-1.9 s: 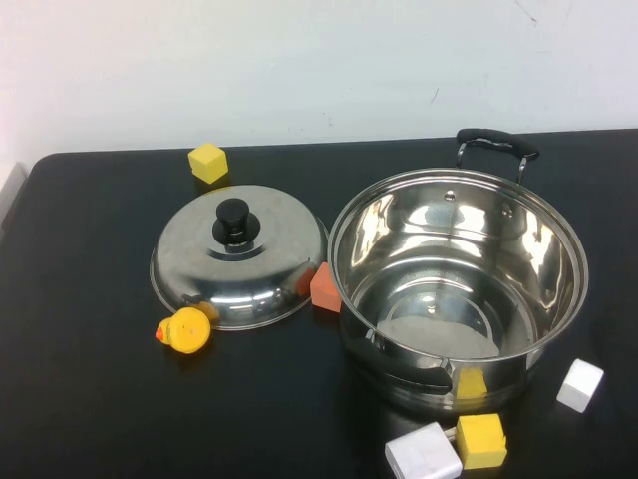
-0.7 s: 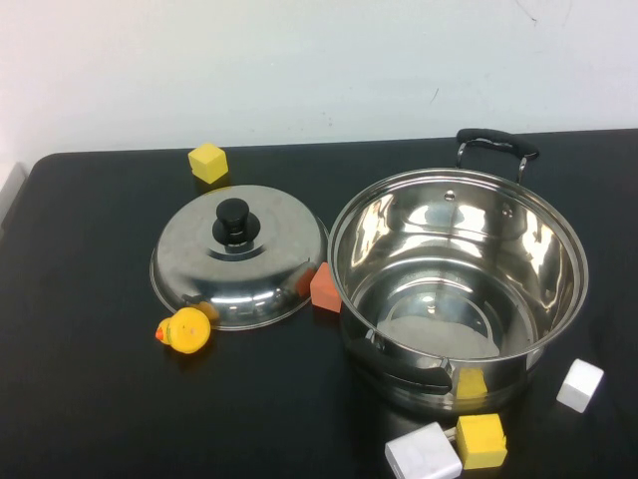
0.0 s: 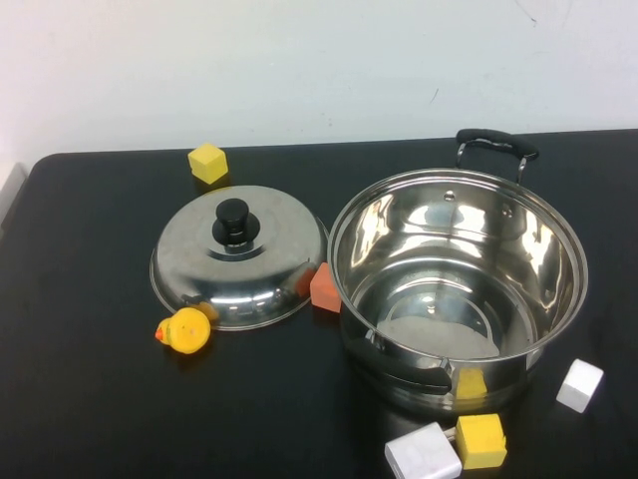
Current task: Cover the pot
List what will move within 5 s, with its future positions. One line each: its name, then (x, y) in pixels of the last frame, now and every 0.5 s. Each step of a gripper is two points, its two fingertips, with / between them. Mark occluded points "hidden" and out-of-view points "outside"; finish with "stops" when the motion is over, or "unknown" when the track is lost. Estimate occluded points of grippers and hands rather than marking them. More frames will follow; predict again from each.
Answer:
steel pot lid with black knob: (239, 257) (239, 257) (239, 257) (239, 257) (239, 257) (239, 257) (238, 250) (237, 236) (236, 223) (339, 218) (455, 225)
robot's left gripper: outside outside outside outside (14, 142)/(15, 142) (150, 124)/(197, 129) (231, 173)/(274, 179) (237, 199)/(270, 203) (236, 181)/(263, 185) (215, 0)/(255, 3) (452, 153)/(489, 169)

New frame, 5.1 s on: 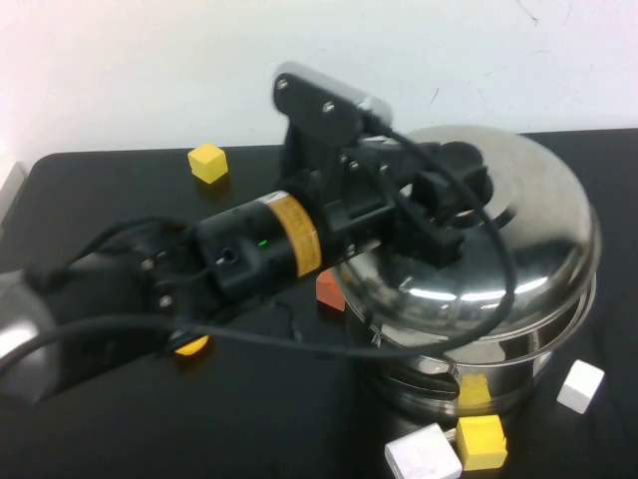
steel pot lid with black knob: (466, 234) (472, 248) (473, 257) (475, 261) stops
robot's left gripper: (465, 151)/(501, 167) (479, 196)/(511, 214) (484, 197)/(516, 214) (477, 200)/(529, 226) (450, 123)/(515, 165) outside outside outside outside outside outside

